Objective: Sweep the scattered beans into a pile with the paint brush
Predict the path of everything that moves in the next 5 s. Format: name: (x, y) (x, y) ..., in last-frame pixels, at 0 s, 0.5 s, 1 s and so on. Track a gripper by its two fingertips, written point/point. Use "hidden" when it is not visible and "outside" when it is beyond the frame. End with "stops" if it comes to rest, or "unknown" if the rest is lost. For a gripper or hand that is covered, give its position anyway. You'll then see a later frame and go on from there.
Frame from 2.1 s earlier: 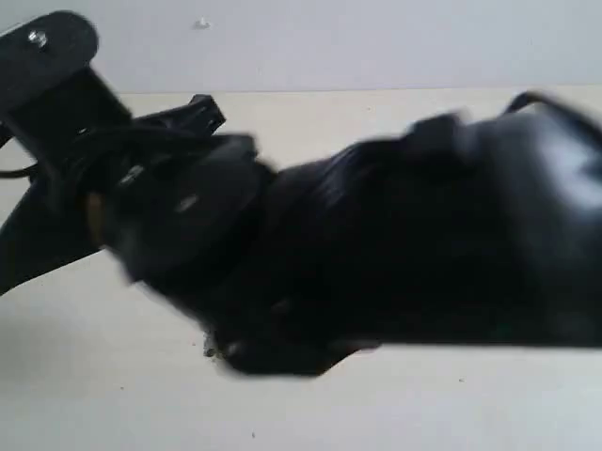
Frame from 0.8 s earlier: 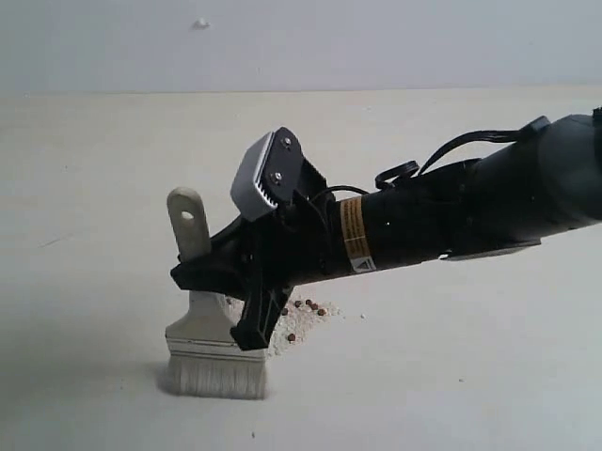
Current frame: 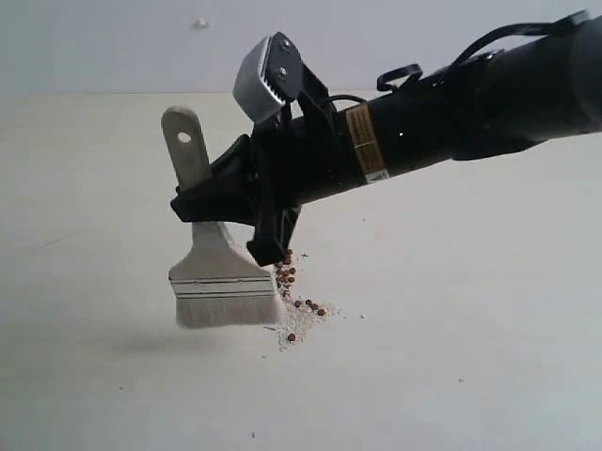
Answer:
wide paint brush with wooden handle: (215, 242) (276, 270) (286, 291) (269, 253) (258, 197) hidden hidden hidden hidden hidden hidden
brown beans and white grains: (254, 289) (254, 289) (254, 289) (251, 281) (249, 276) (248, 275) (248, 275) (246, 275) hidden hidden (238, 276)
robot's right gripper: (173, 210)/(177, 200) (250, 218)/(249, 209) (254, 260)/(253, 251) (236, 214)/(236, 206) (226, 170)/(227, 164) (283, 54)/(295, 51) (368, 157)/(382, 154) (304, 196)/(316, 194) (259, 185)/(271, 184) (258, 168)/(271, 167) (277, 122)/(289, 118)

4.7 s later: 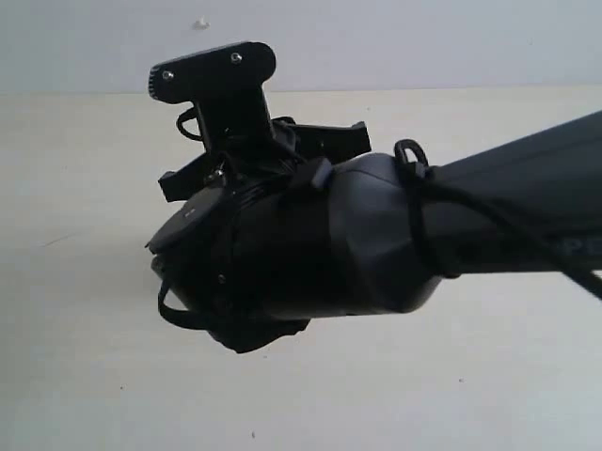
wide paint brush with wooden handle: hidden hidden hidden (372, 179) (412, 195) (397, 247) (360, 289) (356, 300) (370, 301) stops
robot's right gripper: (265, 135)/(277, 132) (260, 150)/(271, 146) (236, 166)/(247, 161) (261, 111)/(273, 105) (402, 138)/(413, 133) (372, 165)/(380, 168) (323, 215)/(328, 219) (332, 243)/(338, 247) (344, 244)/(359, 251) (396, 194)/(402, 195) (584, 133)/(584, 133)

